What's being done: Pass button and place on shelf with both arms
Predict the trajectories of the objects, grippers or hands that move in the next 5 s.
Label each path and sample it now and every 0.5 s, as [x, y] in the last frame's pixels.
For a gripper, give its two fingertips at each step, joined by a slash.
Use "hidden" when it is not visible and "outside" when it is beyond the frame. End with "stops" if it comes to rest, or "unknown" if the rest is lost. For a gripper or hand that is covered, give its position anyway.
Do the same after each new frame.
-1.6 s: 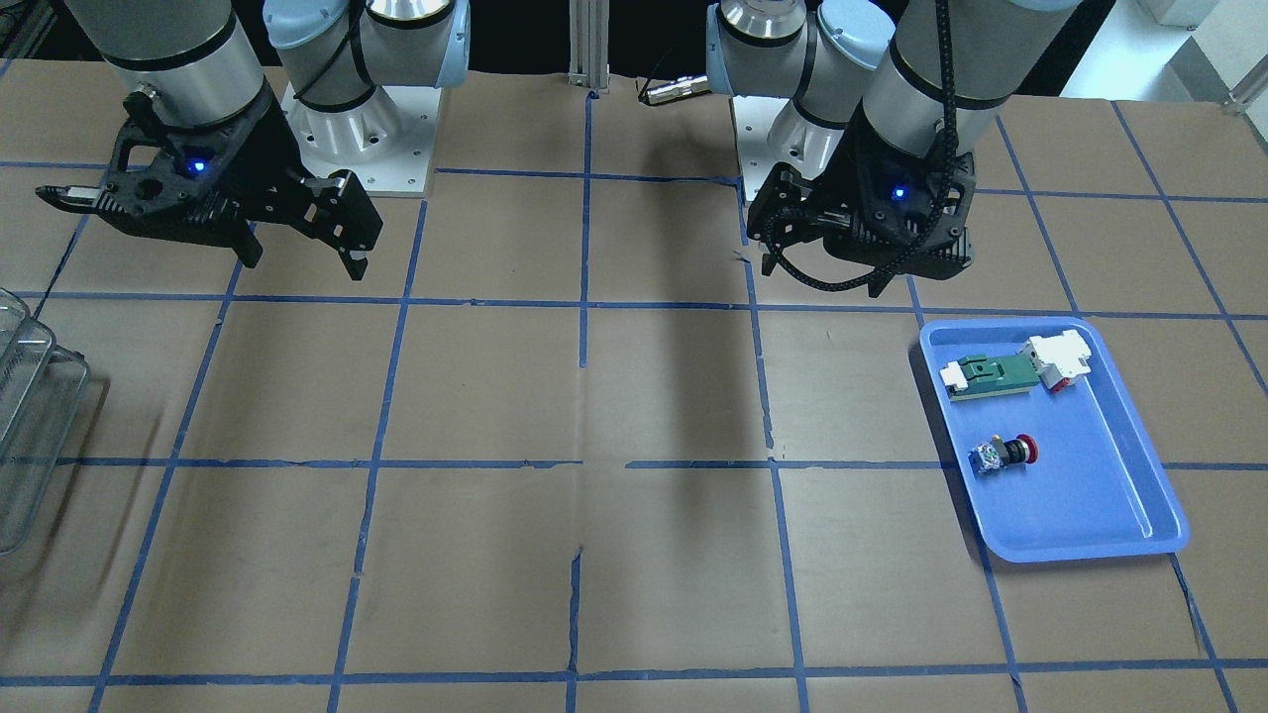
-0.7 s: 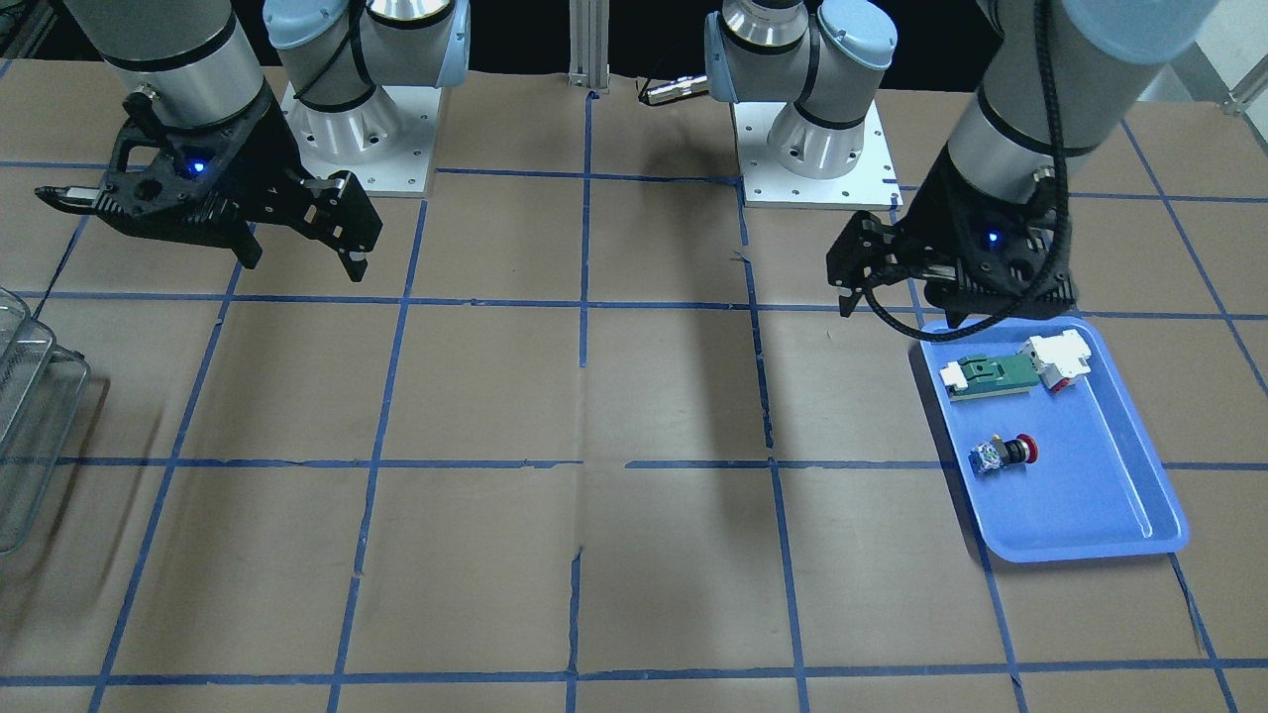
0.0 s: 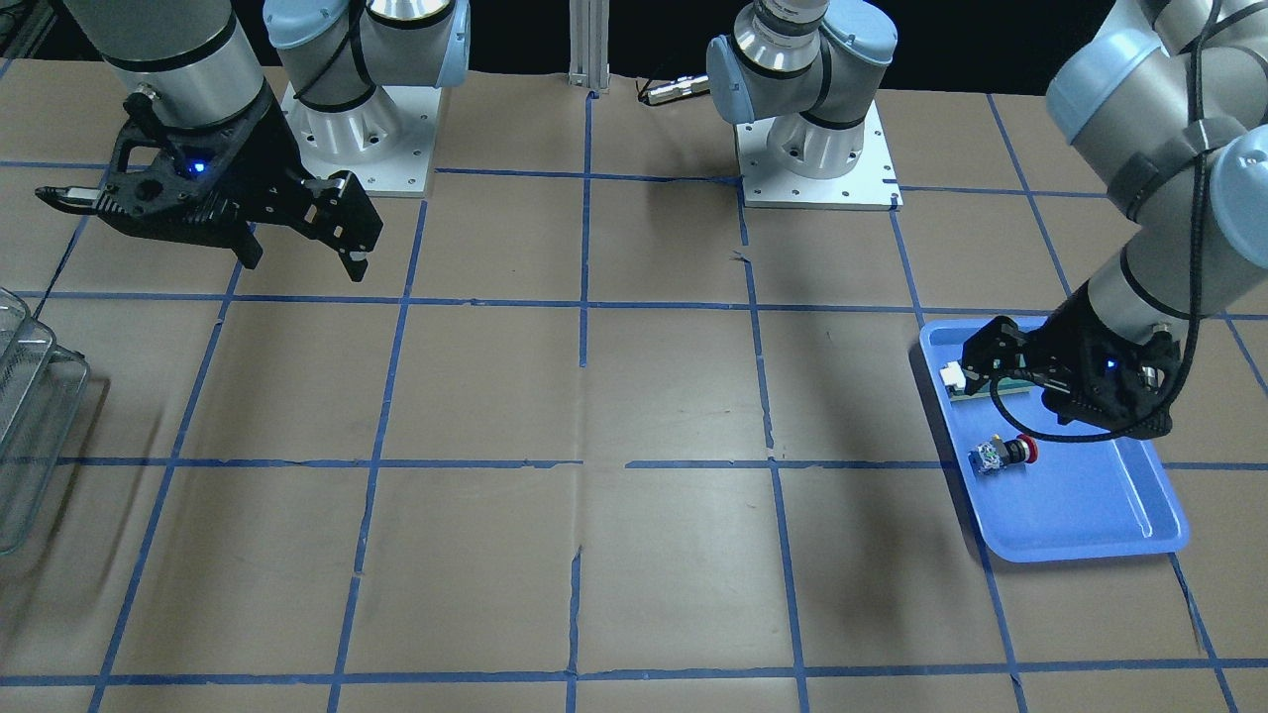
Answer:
red-capped push button: [1005, 454] [1005, 454] [1005, 454] [1005, 454] [995, 455] [977, 458] [925, 447] [787, 403] [648, 358] [549, 317] [483, 277]
robot's left gripper: [1054, 416]/[970, 389] [1090, 465]/[1019, 418] [1046, 494]/[1005, 431] [1015, 488]/[987, 425] [1011, 466]/[999, 438] [1014, 462]/[1004, 438] [950, 472]/[942, 444] [801, 442]/[797, 412] [651, 380]/[650, 349] [556, 338]/[555, 306] [483, 302]/[485, 270]
robot's right gripper: [361, 274]/[265, 262] [361, 274]/[265, 262] [361, 274]/[265, 262] [360, 274]/[265, 263] [356, 301]/[261, 289] [390, 323]/[294, 325] [439, 274]/[346, 321] [450, 238]/[374, 319] [409, 240]/[340, 337] [437, 203]/[385, 291] [456, 198]/[422, 276]

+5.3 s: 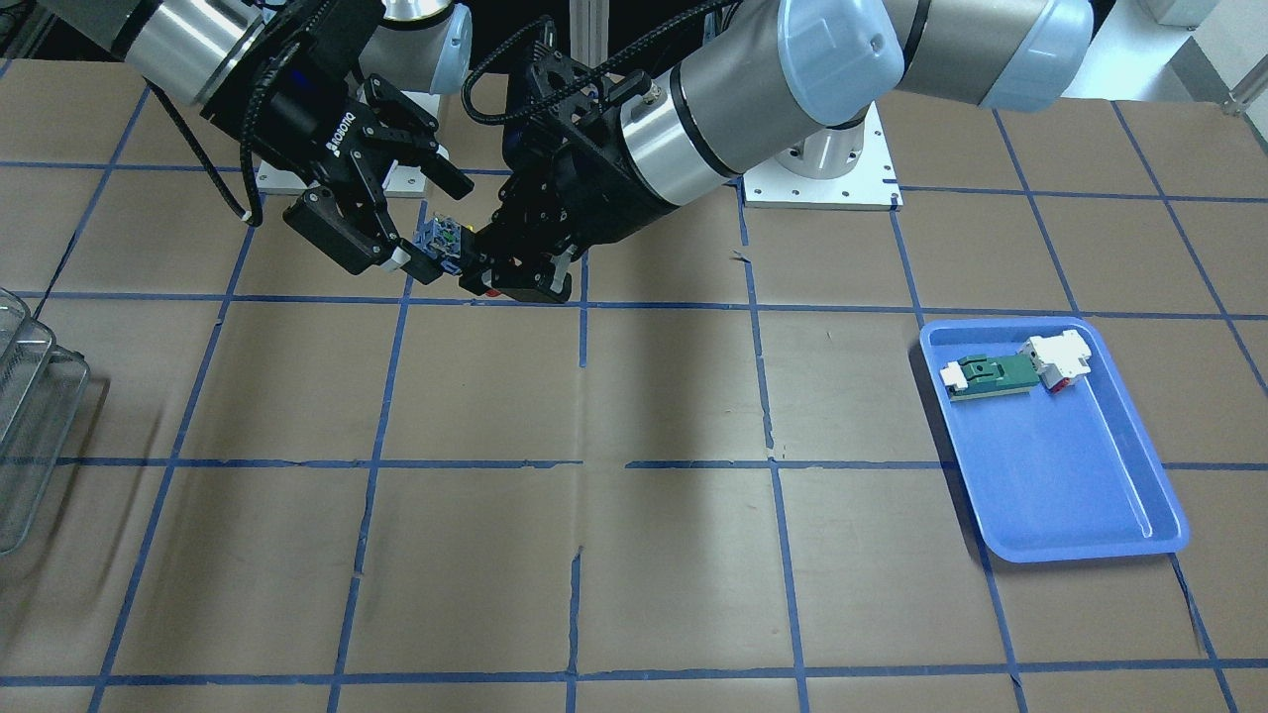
red-capped push button: [460, 255] [461, 239] [462, 229] [462, 233] [462, 238] [335, 280] [161, 336] hidden hidden hidden hidden
robot's left gripper: [468, 283]/[471, 252] [464, 261]/[468, 230] [473, 253]/[476, 221] [490, 263]/[487, 191] [545, 275]/[532, 199] [709, 331]/[663, 265] [861, 331]/[775, 286] [887, 293]/[791, 274] [879, 270]/[783, 257] stops
robot's right gripper: [471, 195]/[442, 273] [473, 196]/[445, 271] [473, 216]/[458, 257] [474, 217]/[459, 259] [471, 220]/[456, 259] [426, 242]/[407, 281] [224, 309]/[184, 348] outside outside outside outside

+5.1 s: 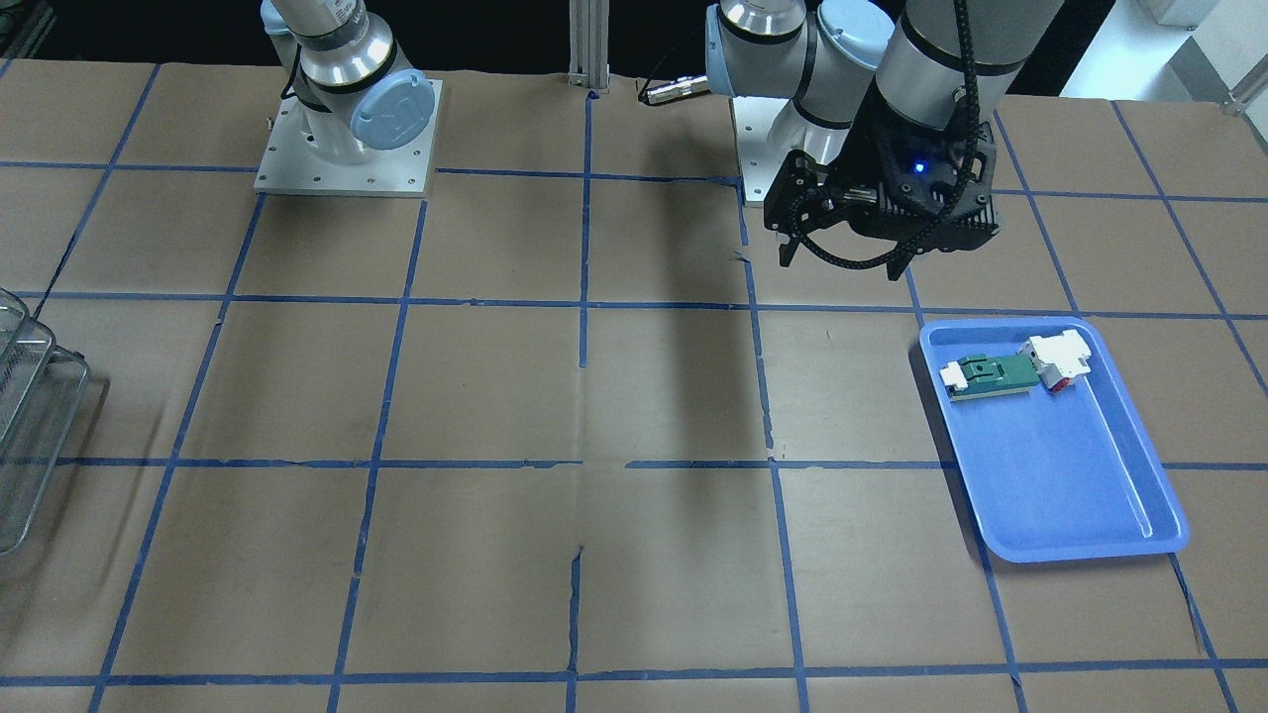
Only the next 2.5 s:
robot's right gripper: outside outside [166, 257]/[42, 297] [324, 252]/[209, 268] [334, 278]/[232, 267] [331, 281]/[231, 268]

